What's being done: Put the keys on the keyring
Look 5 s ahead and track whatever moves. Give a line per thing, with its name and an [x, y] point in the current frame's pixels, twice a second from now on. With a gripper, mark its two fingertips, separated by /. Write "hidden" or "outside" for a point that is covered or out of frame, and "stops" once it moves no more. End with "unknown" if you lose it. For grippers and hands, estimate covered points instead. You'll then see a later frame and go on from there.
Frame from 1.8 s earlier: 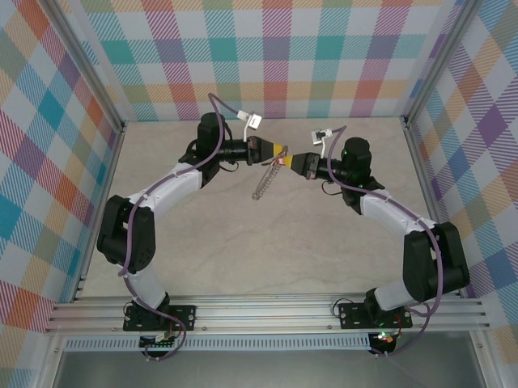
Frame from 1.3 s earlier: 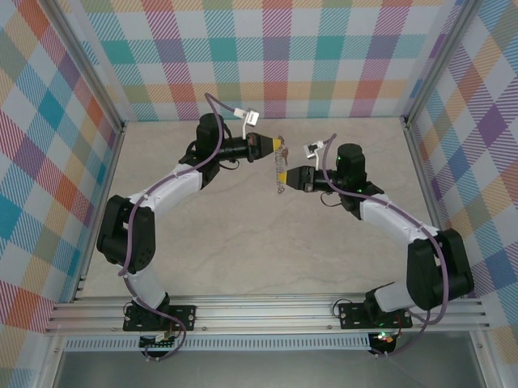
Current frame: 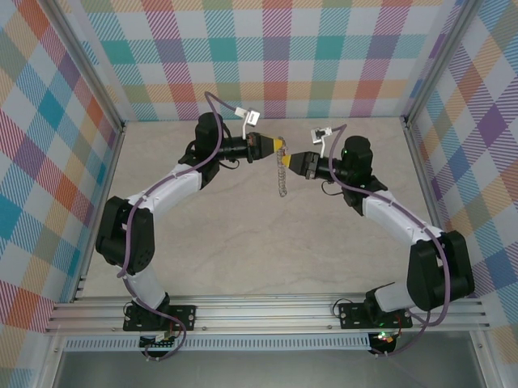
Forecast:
robot's right gripper: [283, 159]/[284, 159] [296, 155]/[299, 155] [292, 155]/[296, 153] [289, 150]/[291, 148] [290, 151]/[291, 150] [291, 153]/[292, 152] [294, 154]/[294, 154] [297, 153]/[297, 153] [297, 152]/[297, 152] [295, 150]/[295, 150] [298, 146]/[298, 145]

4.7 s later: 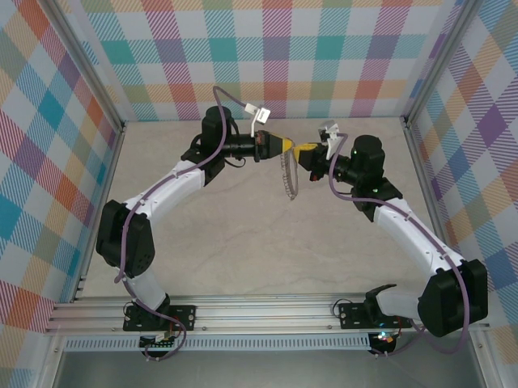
robot's right gripper: [296, 149]/[296, 149] [298, 144]/[298, 144] [295, 144]/[295, 144] [298, 145]/[298, 145] [297, 145]/[297, 145] [291, 151]/[294, 148] [315, 148]/[325, 142] [304, 160]/[312, 154] [295, 165]/[304, 159] [293, 161]/[301, 156] [299, 161]/[299, 161]

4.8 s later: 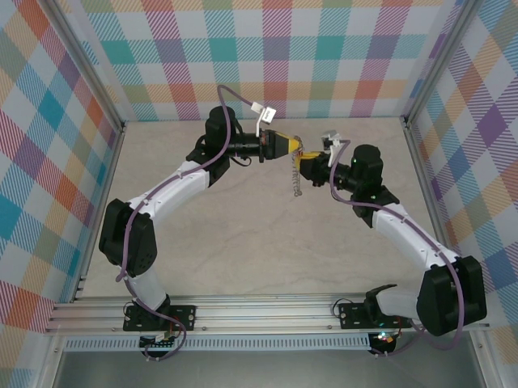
metal key holder with rings: [297, 167] [296, 172] [293, 171] [294, 171] [296, 169] [298, 171] [297, 170] [296, 168] [292, 164] [289, 160] [284, 159]
key with red tag: [299, 155] [303, 154] [303, 155] [303, 153] [305, 147] [304, 144] [307, 144] [308, 143] [304, 140] [301, 137] [295, 142]
robot's left gripper: [298, 144]/[298, 145] [298, 143]/[298, 143] [298, 144]/[298, 144] [298, 144]/[298, 144] [298, 144]/[298, 144] [298, 144]/[298, 144] [298, 144]/[298, 144] [295, 143]/[297, 146] [281, 142]/[287, 145] [262, 140]/[269, 141] [257, 138]/[265, 139]
robot's right gripper: [296, 159]/[299, 157] [301, 163]/[301, 163] [303, 163]/[304, 163] [303, 161]/[303, 161] [308, 154]/[308, 154] [304, 152]/[304, 152] [305, 151]/[305, 151] [310, 150]/[310, 150] [309, 151]/[309, 151] [301, 153]/[302, 153] [293, 140]/[293, 140]

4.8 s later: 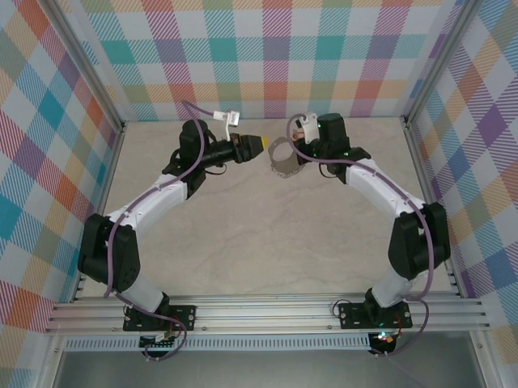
metal key holder with rings: [287, 158] [281, 161] [276, 163] [272, 171] [268, 183] [267, 190] stops
key with red tag: [299, 135] [290, 153] [282, 171] [274, 188] [264, 206] [257, 216] stops
robot's left gripper: [259, 139]/[266, 140] [256, 137]/[264, 138] [256, 143]/[263, 143] [254, 148]/[261, 148] [254, 150]/[261, 149] [252, 153]/[261, 152] [234, 154]/[251, 153] [180, 163]/[209, 161] [155, 203]/[184, 198] [162, 196]/[189, 193] [165, 191]/[192, 188]
robot's right gripper: [297, 143]/[297, 143] [289, 146]/[289, 146] [283, 178]/[284, 178] [275, 187]/[276, 187] [268, 213]/[268, 213] [266, 227]/[277, 223] [291, 199]/[314, 195] [338, 175]/[366, 181] [351, 188]/[379, 193] [341, 192]/[368, 192] [343, 185]/[369, 185]

